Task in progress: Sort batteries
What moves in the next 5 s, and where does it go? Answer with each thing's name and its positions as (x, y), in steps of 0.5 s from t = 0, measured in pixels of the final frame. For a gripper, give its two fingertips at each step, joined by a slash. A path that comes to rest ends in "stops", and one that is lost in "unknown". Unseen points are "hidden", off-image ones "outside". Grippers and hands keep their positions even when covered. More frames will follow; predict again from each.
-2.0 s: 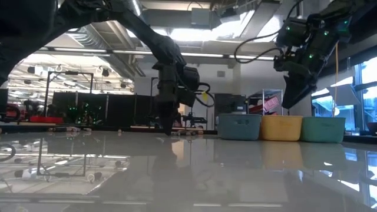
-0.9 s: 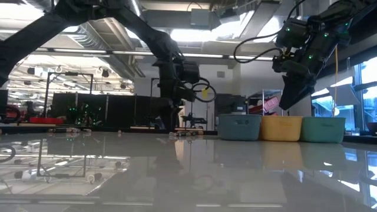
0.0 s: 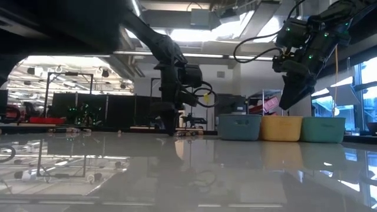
small silver battery: (176, 135) (182, 120) (224, 98) hidden hidden hidden hidden hidden hidden hidden hidden
black and copper battery: (183, 134) (183, 134) (183, 134) (183, 134) (183, 134) (183, 134) (183, 134) (183, 134) (183, 134) (183, 134) (189, 124)
robot's left gripper: (168, 140)/(168, 140) (167, 116)/(167, 116) (229, 98)/(229, 98) (227, 118)/(228, 118) (226, 122)/(230, 121) (222, 112)/(229, 109) (175, 112)/(177, 112) (181, 118)/(181, 118) (178, 128)/(178, 128) (175, 139)/(175, 140) (175, 135)/(175, 135)
robot's right gripper: (281, 107)/(284, 110) (281, 107)/(284, 110) (281, 106)/(284, 109) (275, 98)/(279, 102) (275, 97)/(279, 100) (277, 98)/(281, 101) (274, 96)/(278, 100) (280, 99)/(284, 103) (279, 99)/(283, 102) (278, 99)/(282, 102) (281, 100)/(285, 103)

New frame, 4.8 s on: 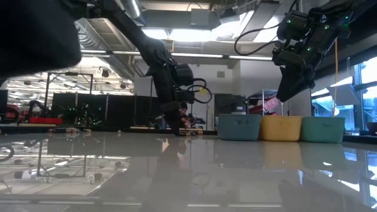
black and copper battery: (183, 134) (198, 109) (228, 76) (260, 43) (264, 32) (265, 29) (263, 30) (267, 63) (270, 96) hidden hidden
robot's left gripper: (174, 140)/(174, 140) (174, 114)/(174, 114) (232, 71)/(232, 71) (255, 47)/(255, 47) (259, 38)/(259, 37) (260, 34)/(261, 33) (259, 36)/(260, 35) (227, 70)/(232, 65) (173, 97)/(177, 97) (141, 92)/(143, 95) (124, 84)/(133, 84)
robot's right gripper: (278, 99)/(282, 102) (284, 99)/(288, 102) (262, 51)/(261, 60) (266, 18)/(262, 29) (266, 19)/(262, 30) (263, 25)/(259, 36) (261, 31)/(260, 33) (261, 54)/(261, 55) (271, 115)/(272, 116) (267, 123)/(272, 125) (260, 88)/(265, 93)

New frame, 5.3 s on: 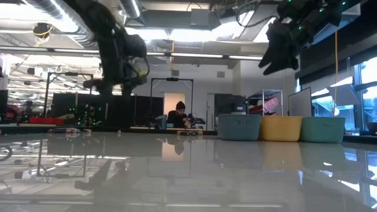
black and copper battery: (120, 131) (120, 131) (120, 131) (150, 109) (181, 87) (200, 65) (216, 43) (225, 29) (224, 32) (224, 37) (239, 65)
robot's left gripper: (115, 108)/(126, 108) (115, 127)/(126, 126) (112, 135)/(122, 135) (116, 135)/(118, 135) (171, 97)/(172, 96) (214, 46)/(215, 44) (223, 28)/(223, 26) (226, 30)/(226, 28) (226, 31)/(226, 29) (223, 42)/(225, 38) (210, 70)/(216, 60)
robot's right gripper: (259, 68)/(264, 75) (259, 65)/(263, 73) (259, 65)/(263, 73) (263, 69)/(267, 76) (250, 52)/(250, 65) (242, 28)/(238, 44) (234, 21)/(231, 37) (230, 21)/(226, 38) (220, 23)/(217, 36) (219, 31)/(218, 33) (228, 47)/(227, 49)

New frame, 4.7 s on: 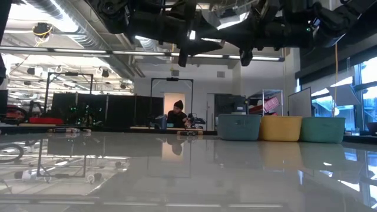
black and copper battery: (224, 38) (248, 82) hidden hidden hidden hidden hidden hidden hidden hidden hidden
thick black and copper battery: (184, 133) (184, 133) (184, 133) (184, 133) (184, 133) (184, 133) (184, 133) (184, 133) (184, 133) (181, 133) (200, 102)
robot's left gripper: (221, 47)/(224, 39) (200, 86)/(208, 76) (200, 86)/(208, 76) (193, 95)/(201, 86) (186, 101)/(194, 93) (170, 97)/(177, 94) (180, 115)/(182, 116) (181, 121)/(179, 124) (180, 133)/(177, 135) (170, 136)/(170, 136) (191, 106)/(191, 105)
robot's right gripper: (219, 33)/(219, 35) (245, 80)/(245, 81) (266, 115)/(267, 115) (267, 128)/(268, 129) (263, 120)/(270, 122) (257, 87)/(264, 92) (263, 53)/(268, 61) (261, 55)/(266, 62) (264, 63)/(269, 70) (263, 62)/(268, 68) (269, 54)/(274, 61)

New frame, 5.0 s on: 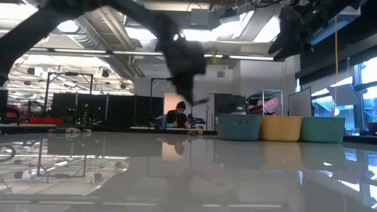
thick black and copper battery: (200, 102) (265, 79) (288, 91) (291, 88) (275, 70) (256, 49) (232, 46) (214, 58) (216, 57) (215, 57) hidden
robot's left gripper: (191, 106)/(191, 105) (268, 80)/(269, 80) (289, 93)/(290, 92) (291, 99)/(292, 99) (270, 65)/(271, 64) (257, 37)/(257, 36) (225, 61)/(226, 59) (212, 69)/(212, 66) (214, 65)/(215, 63) (215, 64)/(216, 61) (211, 73)/(213, 65)
robot's right gripper: (269, 54)/(274, 61) (276, 47)/(282, 54) (280, 39)/(286, 47) (282, 42)/(287, 50) (291, 43)/(297, 51) (279, 28)/(279, 40) (253, 37)/(251, 49) (224, 52)/(223, 67) (215, 46)/(212, 65) (212, 50)/(211, 58) (222, 57)/(222, 60)

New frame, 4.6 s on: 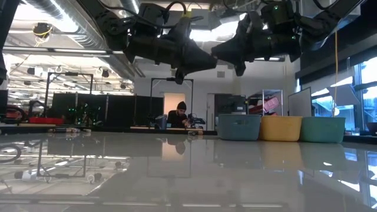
thick black and copper battery: (193, 133) (193, 133) (193, 133) (193, 133) (193, 133) (193, 133) (193, 133) (192, 132) (190, 129) (188, 126) (201, 102)
robot's left gripper: (215, 65)/(216, 62) (205, 80)/(209, 71) (183, 100)/(188, 92) (183, 100)/(189, 92) (180, 102)/(187, 96) (183, 96)/(187, 95) (190, 120)/(187, 122) (193, 130)/(187, 132) (181, 134)/(177, 135) (181, 134)/(180, 134) (206, 82)/(205, 80)
robot's right gripper: (212, 52)/(211, 56) (230, 59)/(230, 61) (286, 101)/(288, 102) (300, 122)/(305, 122) (293, 111)/(301, 112) (273, 84)/(280, 86) (282, 89)/(289, 91) (285, 90)/(292, 92) (286, 91)/(293, 93) (282, 88)/(289, 92) (251, 44)/(253, 53)

